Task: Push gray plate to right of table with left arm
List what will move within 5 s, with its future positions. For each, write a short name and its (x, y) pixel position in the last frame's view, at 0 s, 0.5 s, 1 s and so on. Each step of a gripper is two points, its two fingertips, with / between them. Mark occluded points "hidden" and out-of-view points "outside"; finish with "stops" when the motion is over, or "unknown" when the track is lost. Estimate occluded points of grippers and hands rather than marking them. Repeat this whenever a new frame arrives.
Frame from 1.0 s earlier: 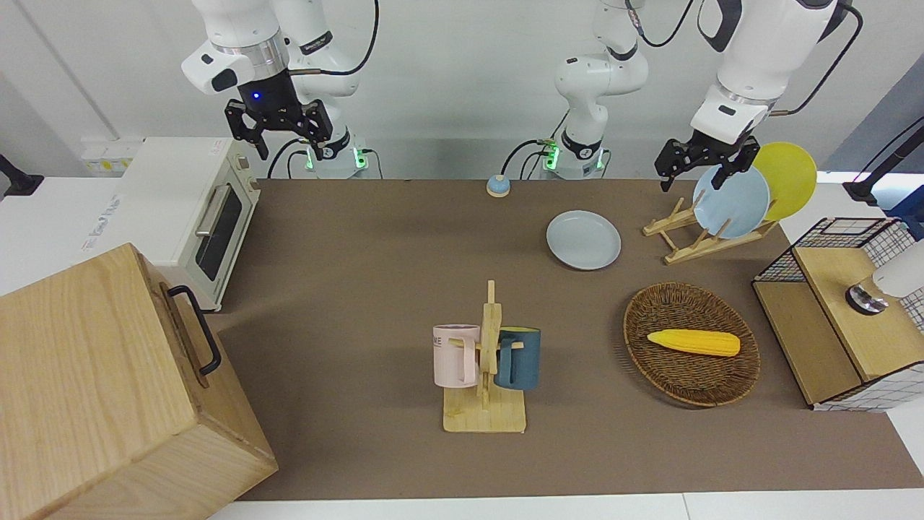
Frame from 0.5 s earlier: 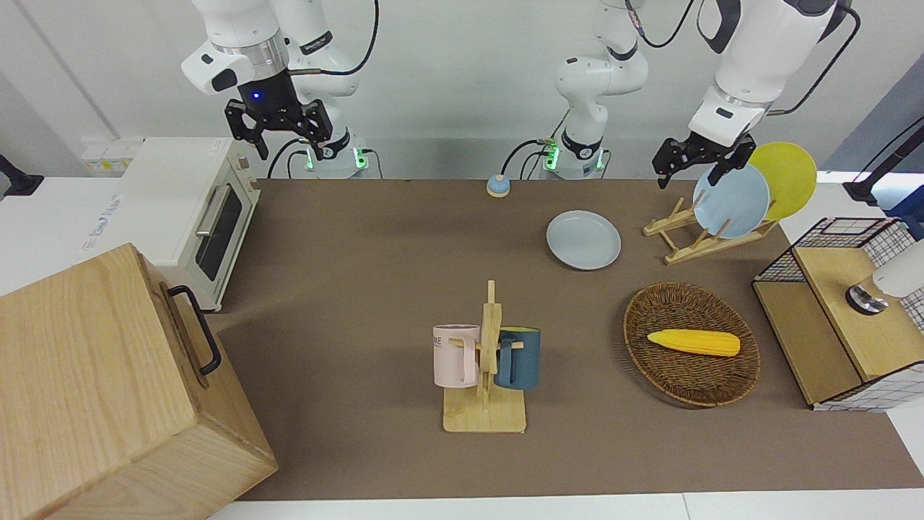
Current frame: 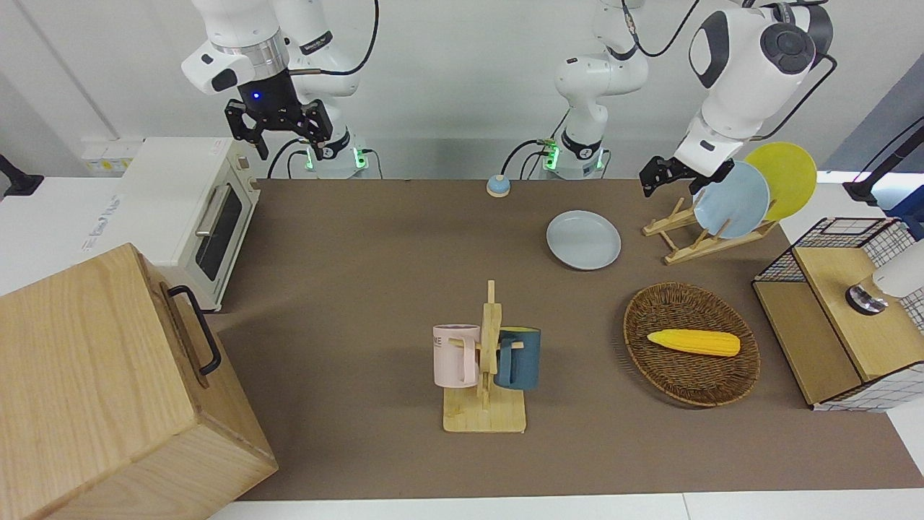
gray plate: (583, 240) (583, 240) (583, 240) (583, 240) (583, 240) (582, 240) (576, 240) (556, 242) (527, 243) (496, 243) (466, 243)
robot's left gripper: (649, 193)/(692, 190) (636, 208)/(672, 206) (609, 218)/(638, 215) (607, 221)/(623, 220) (607, 227)/(621, 225) (611, 229)/(612, 229) (608, 230)/(608, 230) (589, 231)/(589, 231) (558, 231)/(558, 231) (527, 231)/(528, 231) (496, 231)/(497, 231)

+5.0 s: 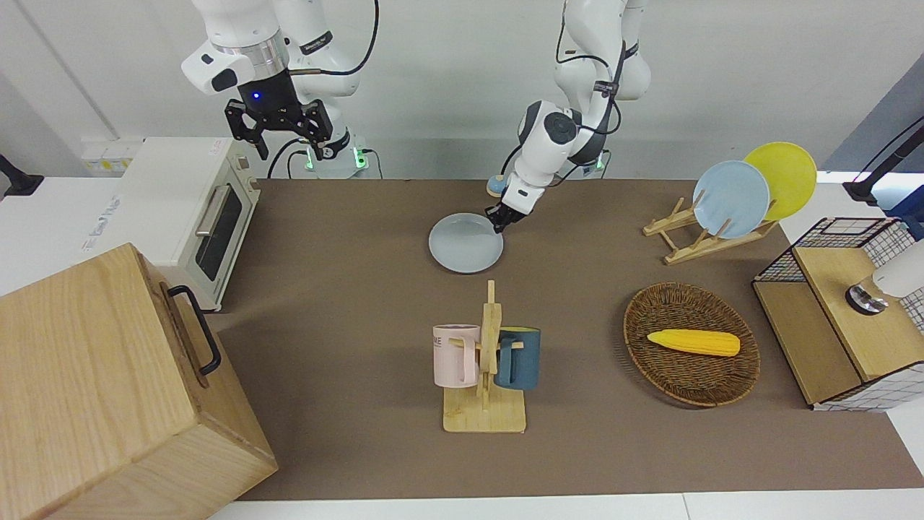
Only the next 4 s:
gray plate: (466, 243) (446, 246) (428, 248) (413, 249) stops
robot's left gripper: (496, 231)/(497, 231) (477, 234)/(478, 234) (460, 236)/(461, 236) (442, 237)/(442, 237) (433, 237)/(443, 235) (425, 230)/(453, 224) (474, 226)/(505, 219) (532, 228)/(563, 221) (579, 223)/(615, 219)

